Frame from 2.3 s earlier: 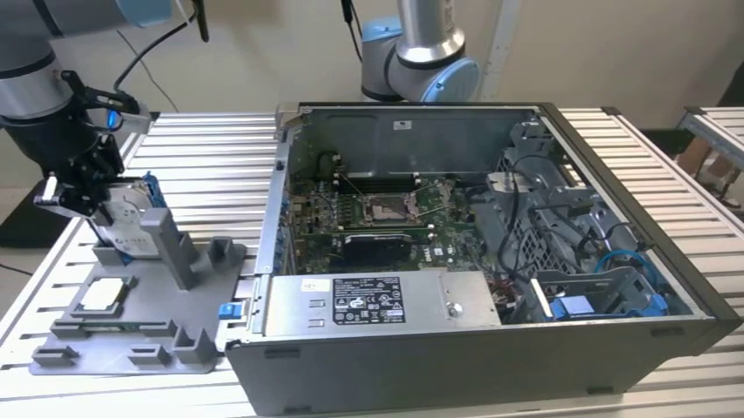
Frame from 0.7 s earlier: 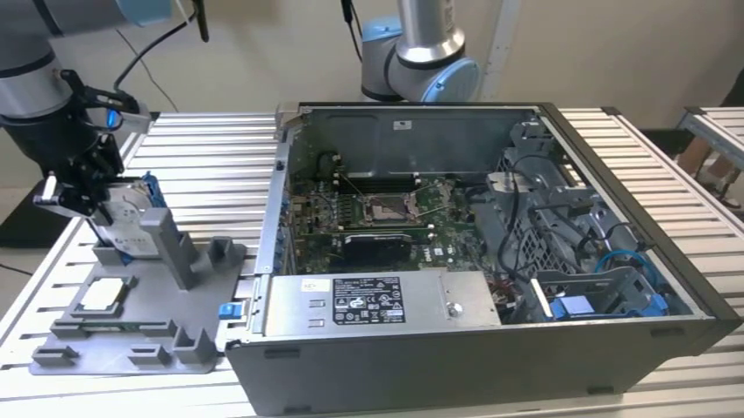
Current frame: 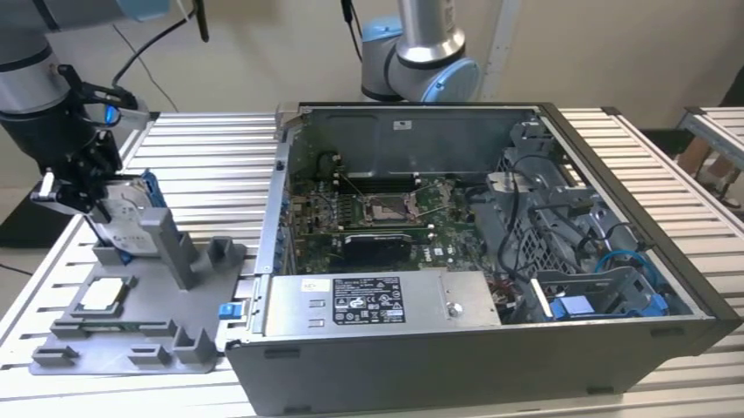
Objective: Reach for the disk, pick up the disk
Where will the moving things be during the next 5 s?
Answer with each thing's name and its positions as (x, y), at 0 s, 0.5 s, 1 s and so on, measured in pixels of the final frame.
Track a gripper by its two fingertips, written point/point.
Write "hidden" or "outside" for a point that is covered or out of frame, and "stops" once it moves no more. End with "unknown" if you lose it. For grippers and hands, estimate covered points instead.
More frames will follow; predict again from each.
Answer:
hard disk in blue caddy: (128, 218) (126, 215) (124, 211) (122, 207) (120, 203) (117, 199) (115, 195) (113, 190) (110, 185) (109, 180) (107, 175)
gripper: (115, 227)/(115, 227) (113, 224)/(113, 224) (112, 221)/(112, 221) (110, 218)/(110, 218) (108, 214)/(108, 214) (106, 210)/(106, 210) (103, 206)/(103, 206) (101, 201)/(101, 201) (98, 196)/(98, 196) (95, 191)/(95, 191) (92, 186)/(92, 186)

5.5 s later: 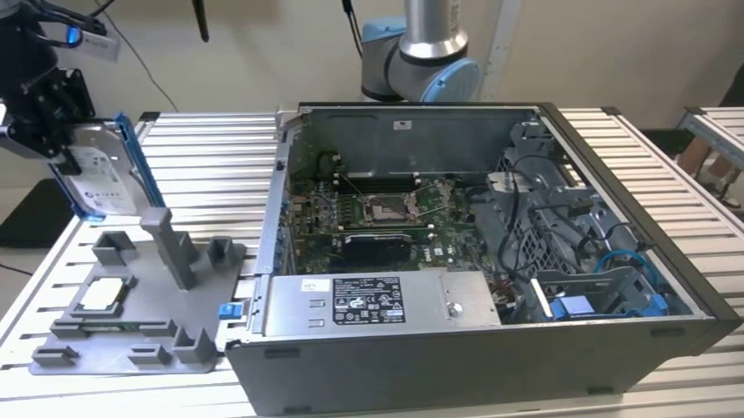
hard disk in blue caddy: (105, 170) (102, 164) (100, 159) (98, 153) (95, 147) (92, 142) (89, 136) (86, 130) (84, 124) (81, 119) (78, 114)
gripper: (89, 181)/(89, 181) (86, 175)/(86, 175) (83, 170)/(83, 170) (80, 164)/(80, 164) (77, 159)/(77, 159) (74, 153)/(74, 153) (71, 148)/(71, 148) (68, 143)/(68, 143) (65, 137)/(65, 137) (63, 132)/(63, 132) (60, 128)/(60, 128)

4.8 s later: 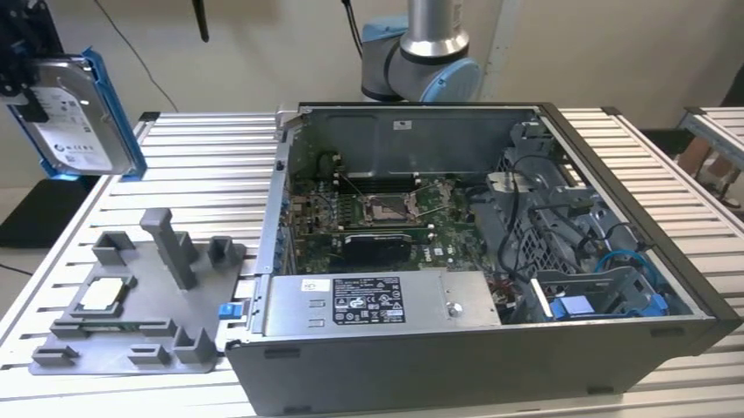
hard disk in blue caddy: (79, 116) (76, 110) (74, 105) (71, 99) (68, 92) (65, 85) (61, 77) (58, 70) (52, 60) (46, 49) (40, 38)
gripper: (61, 130)/(61, 130) (58, 125)/(58, 125) (55, 119)/(55, 119) (52, 114)/(52, 114) (48, 107)/(48, 107) (44, 99)/(44, 99) (39, 90)/(39, 90) (37, 83)/(37, 83) (33, 74)/(33, 74) (26, 60)/(26, 60) (16, 43)/(16, 43)

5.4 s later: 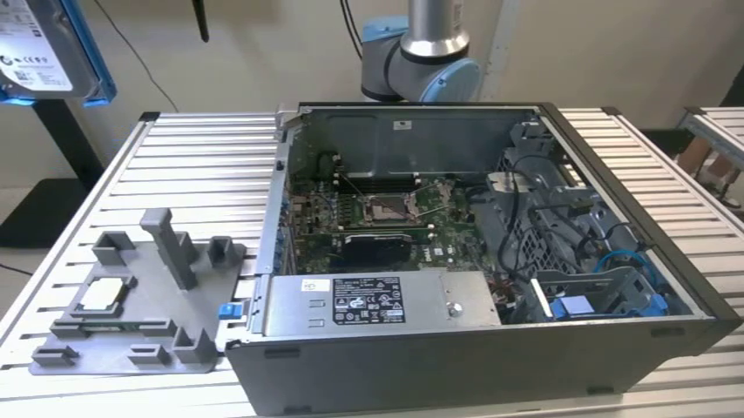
hard disk in blue caddy: (35, 29) (30, 20) (29, 15) (38, 15) (54, 15) (73, 15) (93, 14) (112, 14) (133, 14) (154, 14) (176, 14)
gripper: (11, 34)/(11, 34) (5, 22)/(5, 22) (4, 20)/(4, 20) (14, 20)/(14, 20) (34, 20)/(34, 20) (58, 20)/(58, 20) (82, 20)/(82, 20) (105, 19)/(105, 19) (129, 19)/(129, 19) (152, 19)/(152, 19) (174, 19)/(174, 19)

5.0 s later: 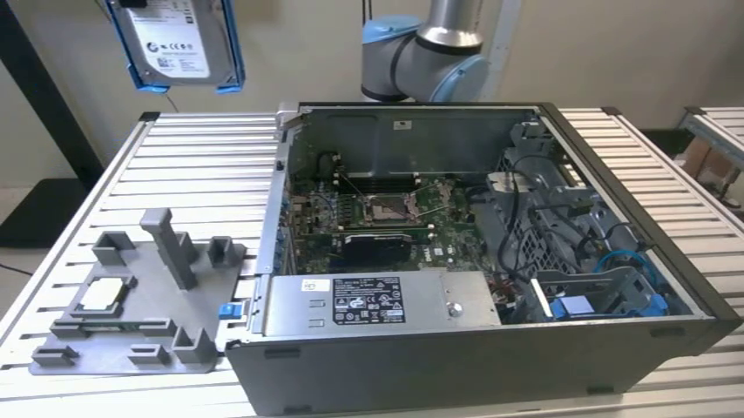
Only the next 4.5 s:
hard disk in blue caddy: (176, 14) (196, 13) (216, 13) (235, 13) (253, 13) (271, 13) (289, 13) (307, 12) (324, 12) (342, 12)
gripper: (174, 19)/(174, 19) (197, 19)/(197, 19) (218, 19)/(218, 19) (239, 19)/(239, 19) (259, 18)/(259, 18) (277, 18)/(277, 18) (295, 18)/(295, 18) (313, 18)/(313, 18) (331, 18)/(331, 18) (348, 18)/(348, 18)

